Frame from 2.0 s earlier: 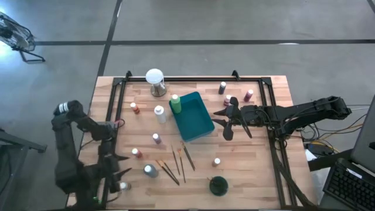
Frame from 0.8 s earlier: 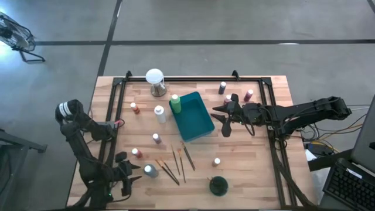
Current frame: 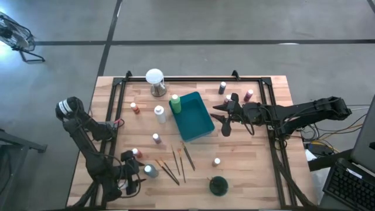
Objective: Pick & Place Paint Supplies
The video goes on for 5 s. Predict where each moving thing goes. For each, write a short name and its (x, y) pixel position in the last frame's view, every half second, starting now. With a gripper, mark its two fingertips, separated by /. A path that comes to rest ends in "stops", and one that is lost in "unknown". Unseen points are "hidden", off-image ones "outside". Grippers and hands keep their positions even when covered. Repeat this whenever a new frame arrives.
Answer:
grey paint bottle with white cap: (151, 171) (151, 171) (151, 170) (151, 169) (151, 169) (157, 167) (173, 153) (181, 139) (184, 138) (186, 137) (187, 137)
robot's left gripper: (145, 166)/(146, 180) (149, 164)/(150, 179) (153, 163)/(154, 176) (154, 161)/(156, 175) (154, 162)/(155, 173) (159, 169)/(159, 176) (177, 149)/(178, 157) (186, 136)/(186, 143) (191, 135)/(191, 142) (193, 134)/(193, 142) (194, 136)/(194, 144)
robot's right gripper: (210, 114)/(212, 108) (211, 114)/(212, 109) (211, 113)/(212, 109) (211, 114)/(212, 109) (211, 114)/(212, 109) (208, 119)/(209, 115) (195, 136)/(194, 129) (189, 141)/(188, 130) (185, 141)/(184, 131) (183, 141)/(182, 132) (181, 140)/(180, 134)

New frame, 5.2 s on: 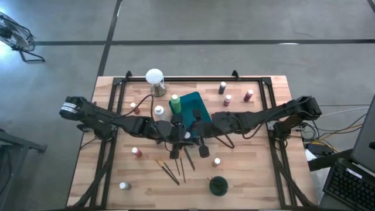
grey paint bottle with white cap: (187, 137) (187, 137) (187, 137) (194, 122) (199, 109) (193, 102) (188, 96) (187, 95) (187, 96) (186, 98) (186, 99)
robot's left gripper: (194, 135)/(193, 143) (194, 135)/(194, 142) (194, 135)/(193, 142) (191, 124)/(192, 137) (177, 114)/(181, 126) (173, 116)/(177, 129) (169, 114)/(172, 126) stops
robot's right gripper: (180, 140)/(180, 135) (182, 141)/(181, 133) (182, 138)/(181, 133) (188, 129)/(188, 124) (193, 103)/(194, 99) (188, 93)/(189, 89) (182, 90)/(183, 87) (182, 89)/(183, 86) (181, 90)/(183, 86) (179, 93)/(181, 90) (180, 93)/(181, 90)

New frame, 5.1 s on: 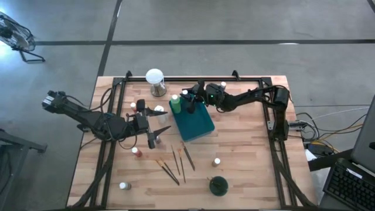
robot's left gripper: (167, 112)/(171, 125) (167, 112)/(171, 125) (167, 112)/(171, 125) (167, 112)/(171, 125) (159, 109)/(165, 119) (158, 125)/(163, 135) (160, 141)/(160, 152) (157, 158)/(156, 169) (159, 158)/(156, 168) (157, 156)/(154, 166) (157, 156)/(154, 165)
robot's right gripper: (180, 93)/(181, 90) (180, 94)/(181, 90) (179, 95)/(182, 86) (186, 90)/(189, 82) (201, 98)/(203, 91) (202, 102)/(204, 94) (205, 109)/(206, 103) (207, 106)/(207, 103) (207, 105)/(207, 104) (207, 105)/(207, 102) (206, 104)/(207, 100)

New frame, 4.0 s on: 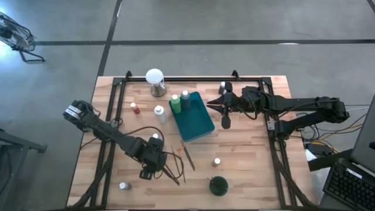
dark-handled paintbrush: (168, 172) (168, 172) (168, 172) (168, 172) (168, 172) (168, 172) (168, 172) (168, 172) (167, 174) (168, 167) (171, 152)
robot's left gripper: (159, 158)/(156, 168) (157, 156)/(154, 166) (157, 156)/(154, 165) (158, 156)/(155, 165) (157, 157)/(154, 166) (157, 158)/(154, 167) (157, 158)/(155, 164) (157, 160)/(156, 162) (154, 164)/(154, 164) (153, 156)/(153, 156) (156, 130)/(156, 130)

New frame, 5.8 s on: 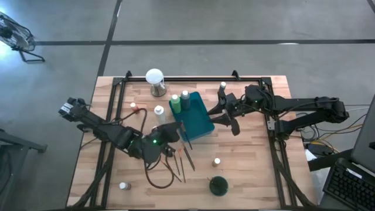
dark-handled paintbrush: (186, 134) (193, 131) (193, 131) (196, 130) (202, 128) (210, 125) (217, 152) (219, 168) (216, 181) (216, 184) (214, 181)
robot's left gripper: (181, 121)/(181, 121) (189, 119)/(189, 119) (189, 118)/(189, 118) (190, 118)/(190, 118) (190, 120)/(190, 120) (185, 113)/(185, 115) (179, 119)/(180, 122) (182, 133)/(182, 133) (182, 133)/(182, 134) (182, 136)/(182, 137) (182, 136)/(182, 137)
robot's right gripper: (208, 121)/(206, 115) (204, 127)/(201, 121) (194, 130)/(191, 124) (190, 133)/(187, 128) (189, 129)/(189, 129) (202, 123)/(202, 123) (212, 148)/(212, 148) (218, 167)/(218, 167) (214, 178)/(214, 178) (211, 183)/(211, 182) (212, 178)/(212, 178)

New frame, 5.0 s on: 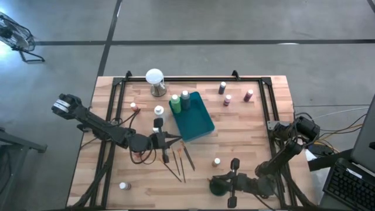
robot's left gripper: (182, 136)/(182, 137) (182, 136)/(182, 137) (182, 136)/(182, 137) (182, 136)/(182, 137) (182, 136)/(182, 137) (183, 136)/(183, 136) (183, 136)/(183, 136) (183, 137)/(183, 137) (172, 146)/(172, 151) (162, 153)/(160, 158) (160, 157)/(158, 161)
robot's right gripper: (212, 178)/(212, 178) (210, 179)/(210, 179) (209, 180)/(209, 179) (209, 180)/(209, 180) (209, 182)/(210, 178) (214, 177)/(215, 169) (226, 129)/(228, 125) (222, 131)/(223, 130) (223, 132)/(224, 129) (222, 130)/(224, 125) (220, 129)/(222, 126)

